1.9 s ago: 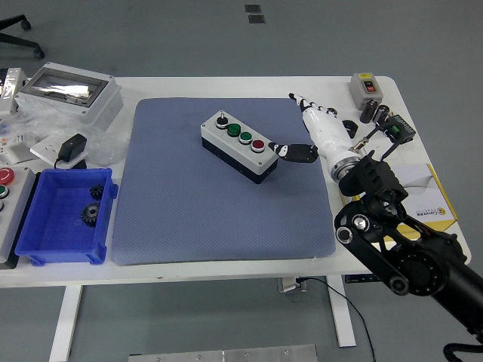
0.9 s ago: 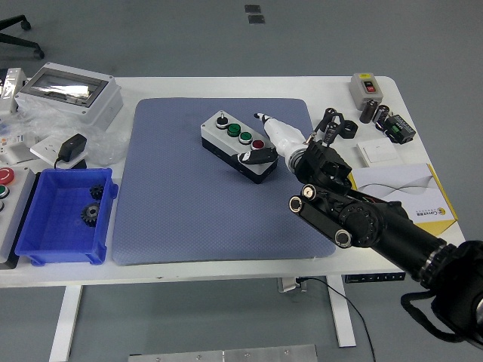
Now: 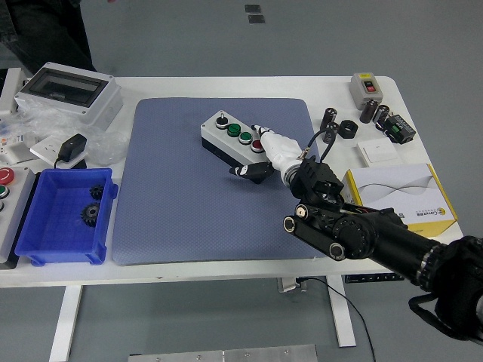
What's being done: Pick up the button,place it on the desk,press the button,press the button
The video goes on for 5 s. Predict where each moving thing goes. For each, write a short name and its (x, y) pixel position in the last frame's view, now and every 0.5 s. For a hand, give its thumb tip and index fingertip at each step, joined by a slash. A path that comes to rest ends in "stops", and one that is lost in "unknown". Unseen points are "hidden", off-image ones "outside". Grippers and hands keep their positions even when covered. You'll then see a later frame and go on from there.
grey push-button control box: (239, 146) (238, 146) (238, 145) (219, 143) (206, 146) (221, 192) (216, 204) (220, 199) (221, 199) (225, 196) (229, 193)
white and black robot hand: (230, 170)/(252, 127) (234, 173)/(255, 127) (246, 171)/(262, 131) (227, 167)/(244, 128) (220, 169)/(231, 126) (244, 210)/(240, 164) (240, 223)/(235, 177) (243, 220)/(240, 175) (244, 220)/(239, 175) (247, 216)/(241, 171) (253, 211)/(246, 162)
human hand on the left: outside (80, 65)/(73, 69) (118, 44)/(113, 47) (123, 49)/(119, 54) (129, 52)/(125, 58) (132, 39)/(133, 50) (130, 53)/(125, 58) (129, 38)/(126, 42) outside outside outside
human hand on the right: outside (196, 11)/(200, 16) (266, 50)/(270, 52) (265, 55)/(270, 58) (262, 57)/(267, 61) (261, 60)/(266, 64) (260, 62)/(266, 66) (253, 68)/(260, 72) (220, 60)/(228, 65) (123, 51)/(129, 55) outside

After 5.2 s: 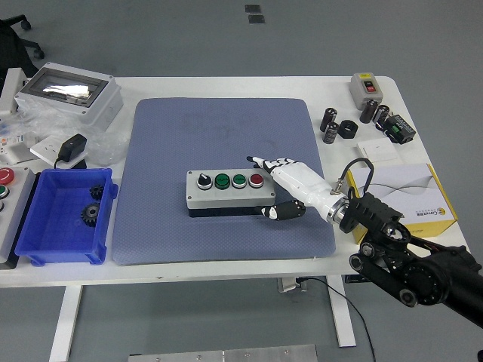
white and black robot hand: (256, 209)/(248, 158) (263, 210)/(251, 158) (298, 168)/(296, 110) (296, 181)/(282, 133) (271, 193)/(252, 165) (272, 195)/(257, 176) (272, 192)/(256, 175) (272, 157)/(252, 139) (326, 127)/(323, 97) (359, 119)/(366, 94) (365, 112)/(372, 91)

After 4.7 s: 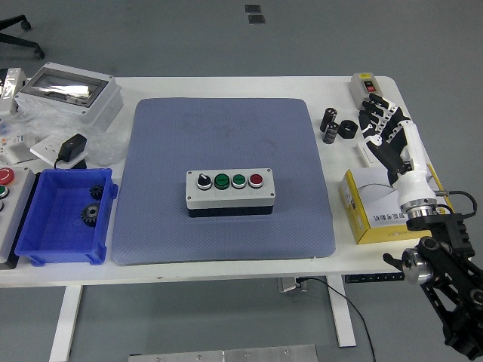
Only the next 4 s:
white and black robot hand: (362, 115)/(370, 95) (366, 110)/(373, 88) (362, 106)/(378, 76) (380, 98)/(399, 70) (402, 97)/(415, 75) (407, 100)/(417, 83) (403, 103)/(413, 85) (396, 98)/(409, 78) (392, 95)/(406, 74)

